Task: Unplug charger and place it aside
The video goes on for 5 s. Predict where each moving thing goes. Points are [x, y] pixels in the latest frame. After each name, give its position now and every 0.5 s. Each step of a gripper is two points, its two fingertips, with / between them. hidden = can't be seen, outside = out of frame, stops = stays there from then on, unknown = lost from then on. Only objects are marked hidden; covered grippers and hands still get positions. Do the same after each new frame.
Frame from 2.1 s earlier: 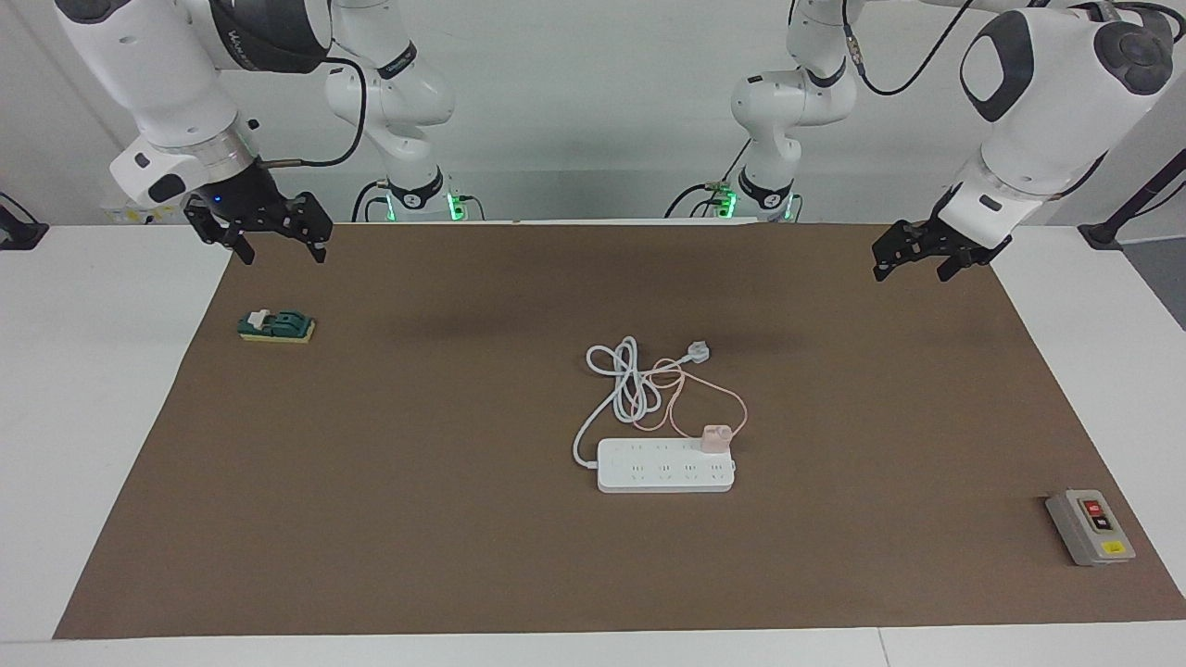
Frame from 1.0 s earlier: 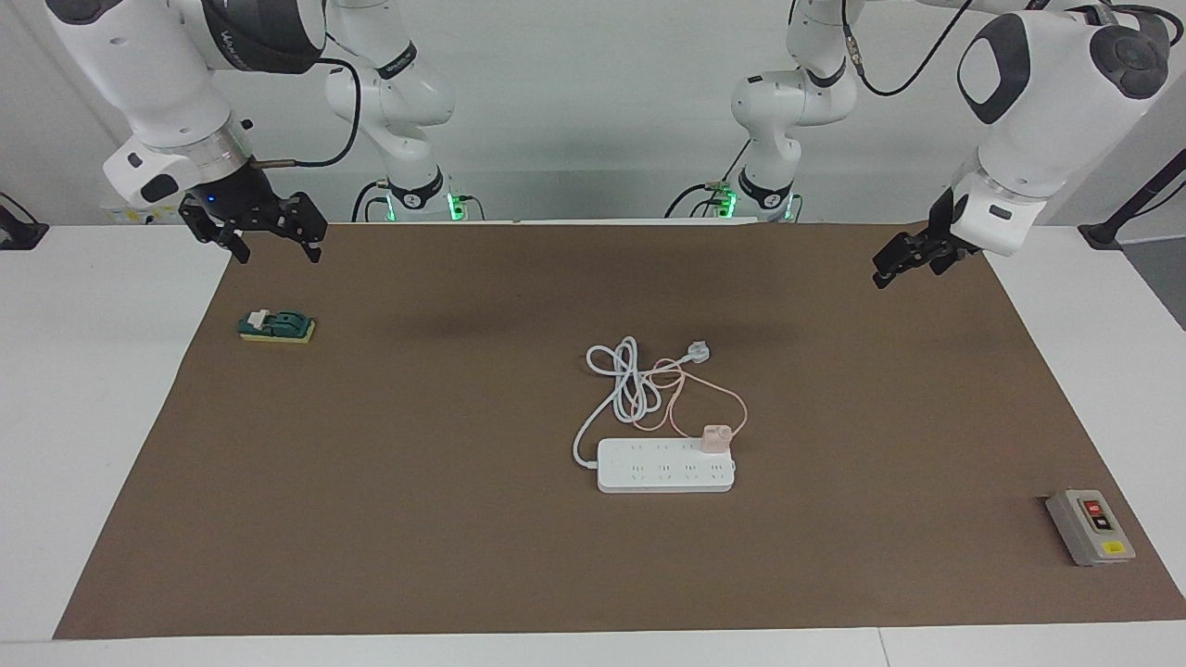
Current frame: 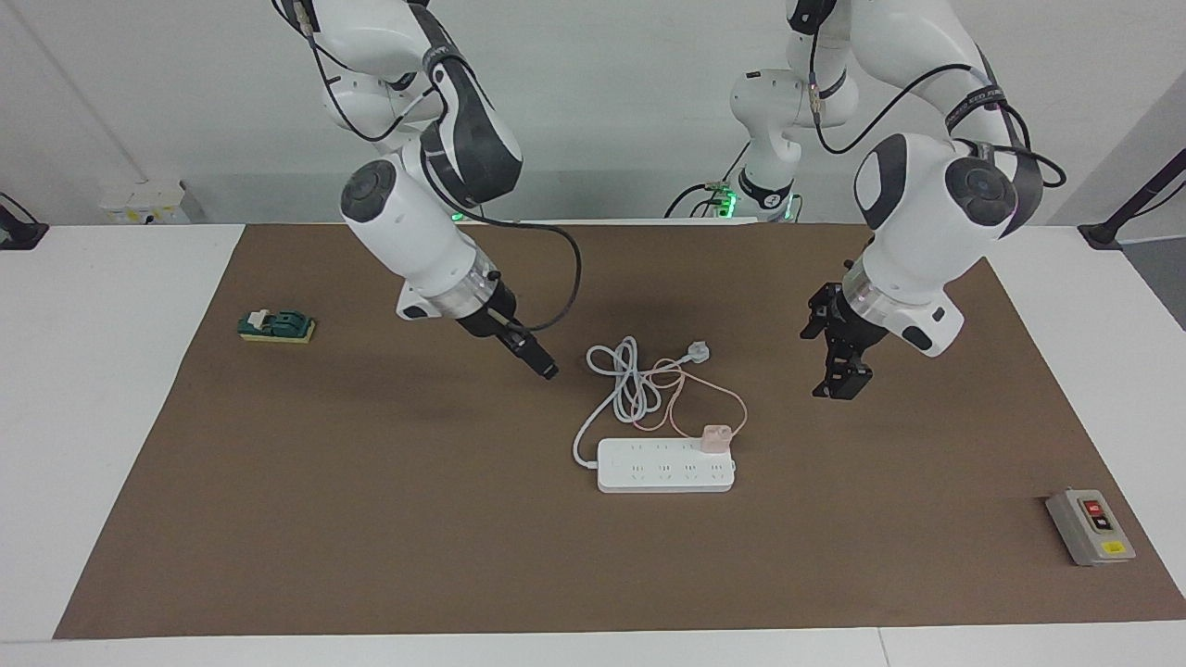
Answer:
robot's left gripper: [823, 391]/[810, 339] [792, 464]/[762, 413] [760, 471]/[735, 422] [740, 468]/[718, 420] [735, 464]/[714, 417] [734, 464]/[714, 419] [735, 465]/[715, 420] [735, 466]/[716, 421] [735, 465]/[717, 424] [728, 451]/[721, 435] [728, 449]/[722, 434]
robot's right gripper: [514, 340]/[546, 369] [596, 404]/[613, 447] [623, 445]/[635, 493] [633, 441]/[646, 490] [627, 439]/[637, 491] [632, 439]/[640, 492] stops

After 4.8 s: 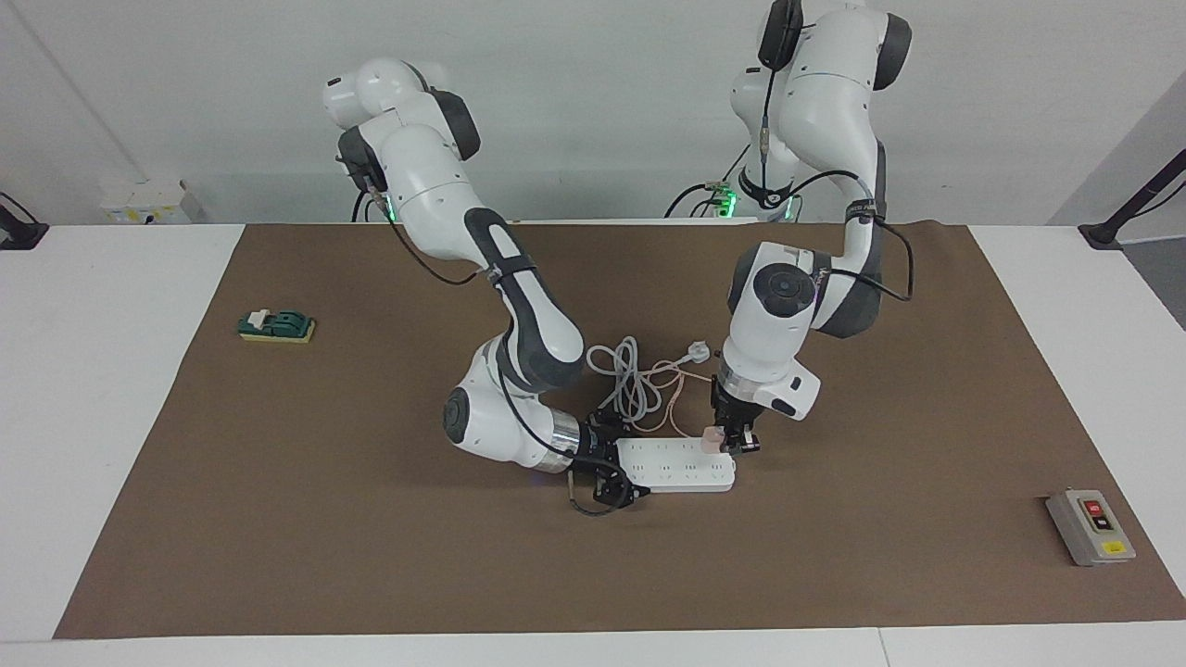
pink charger with cable: [715, 439] [741, 425] [840, 377] [939, 353] [953, 360] [894, 412] [884, 439] stops
robot's left gripper: [728, 451]/[721, 435] [752, 438]/[745, 422] [856, 387]/[851, 370] [958, 366]/[957, 350] [977, 358]/[979, 343] [964, 362]/[976, 321] [942, 316]/[979, 288] [915, 254]/[966, 238] [905, 240]/[963, 235] [907, 240]/[967, 237] [898, 242]/[958, 240]
robot's right gripper: [639, 443]/[646, 490] [639, 443]/[646, 490] [640, 440]/[647, 489] [608, 422]/[614, 476] [517, 362]/[528, 414] [389, 289]/[420, 322] [277, 253]/[342, 257] [254, 255]/[321, 251] stops

